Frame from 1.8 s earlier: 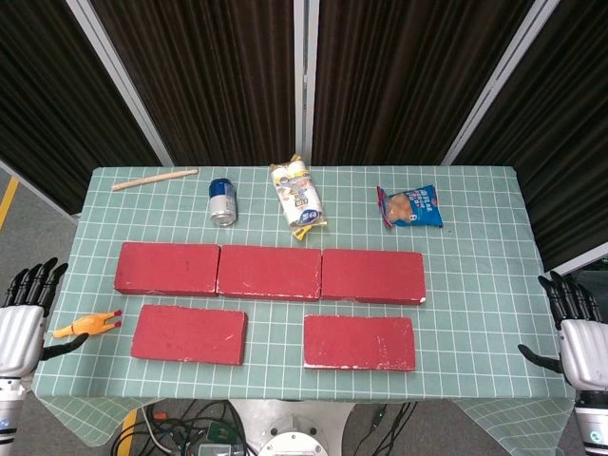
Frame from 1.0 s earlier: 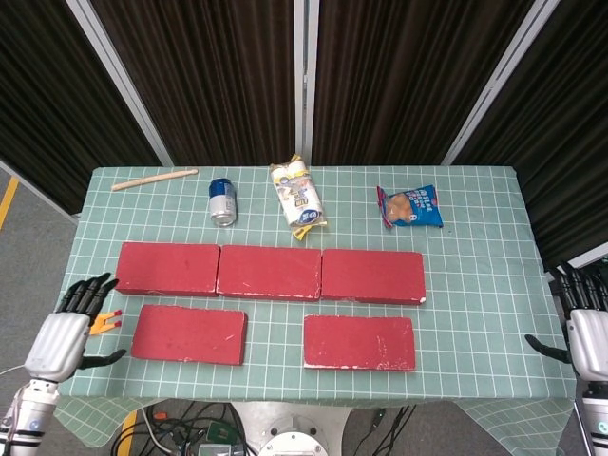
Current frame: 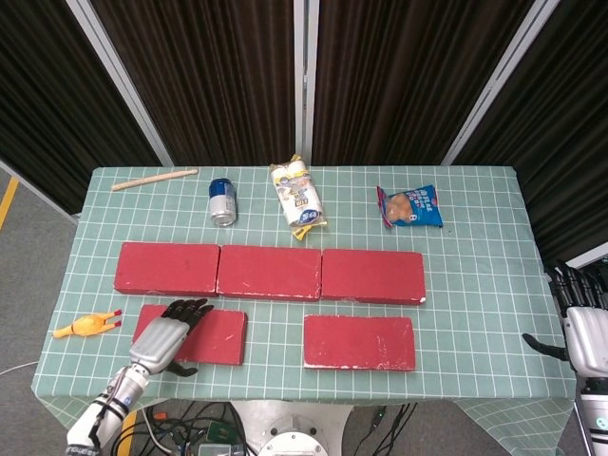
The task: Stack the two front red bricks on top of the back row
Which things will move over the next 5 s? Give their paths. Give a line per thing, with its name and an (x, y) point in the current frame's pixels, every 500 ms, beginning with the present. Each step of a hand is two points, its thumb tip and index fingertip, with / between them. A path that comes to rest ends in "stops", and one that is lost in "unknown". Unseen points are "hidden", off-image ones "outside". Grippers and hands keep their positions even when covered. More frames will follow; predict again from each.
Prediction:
red brick: (189, 334) (189, 334) (189, 335) (189, 334) (189, 321) (192, 281) (205, 265) (207, 265) (208, 265) stops
left robot hand: (197, 370)/(213, 306) (202, 368)/(220, 305) (205, 366)/(224, 305) (206, 365)/(224, 304) (207, 352)/(224, 289) (212, 310)/(227, 248) (224, 291)/(238, 232) (225, 291)/(241, 234) (226, 290)/(242, 233) (228, 291)/(244, 234) (229, 293)/(246, 237)
right robot hand: (523, 334)/(546, 267) (525, 335)/(549, 268) (528, 336)/(551, 268) (528, 336)/(552, 269) (530, 335)/(555, 268) (534, 335)/(560, 266) (536, 333)/(563, 265) (535, 334)/(561, 266) (532, 336)/(558, 267) stops

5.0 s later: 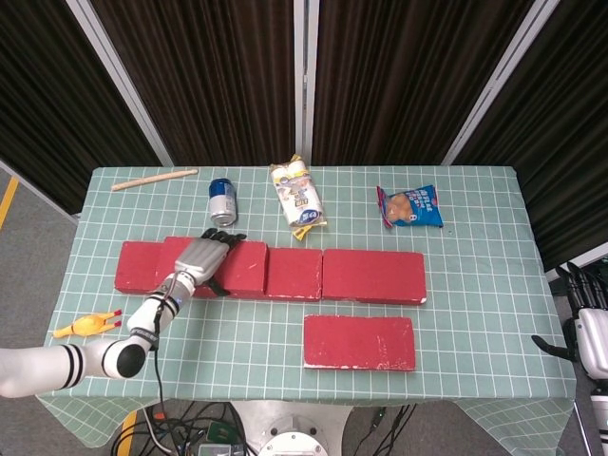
red brick with chipped white edge: (359, 343) (359, 343) (359, 343) (359, 343) (359, 343) (359, 343) (359, 343) (358, 342) (357, 339) (355, 317) (351, 270)
left robot hand: (229, 293)/(246, 237) (228, 293)/(246, 237) (220, 290)/(236, 230) (190, 292)/(197, 227) (112, 310)/(99, 240) (89, 336)/(71, 269) (81, 343)/(62, 276) (79, 346)/(58, 280) (78, 346)/(57, 280) (78, 345)/(55, 279) (75, 344)/(51, 278)
right robot hand: (532, 336)/(557, 268) (533, 336)/(557, 267) (527, 340)/(547, 269) (509, 349)/(519, 277) (458, 371)/(438, 301) (404, 379)/(371, 317) (376, 373)/(347, 314) (366, 371)/(338, 312) (363, 368)/(337, 308) (361, 347)/(338, 286) (355, 299)/(334, 238)

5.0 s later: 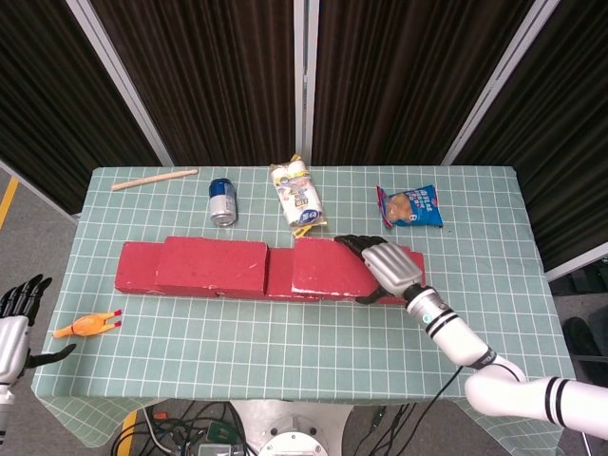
red brick with chipped white edge: (351, 270) (336, 265) (329, 269) (324, 271) (321, 272) (319, 271) stops
right robot hand: (355, 299)/(334, 238) (341, 292)/(318, 235) (334, 295)/(312, 237) (329, 295)/(307, 238) (327, 295)/(304, 238) (325, 294)/(302, 238) (325, 294)/(302, 238) (323, 295)/(301, 240) (322, 295)/(299, 240) (322, 295)/(299, 240) (329, 294)/(305, 235)

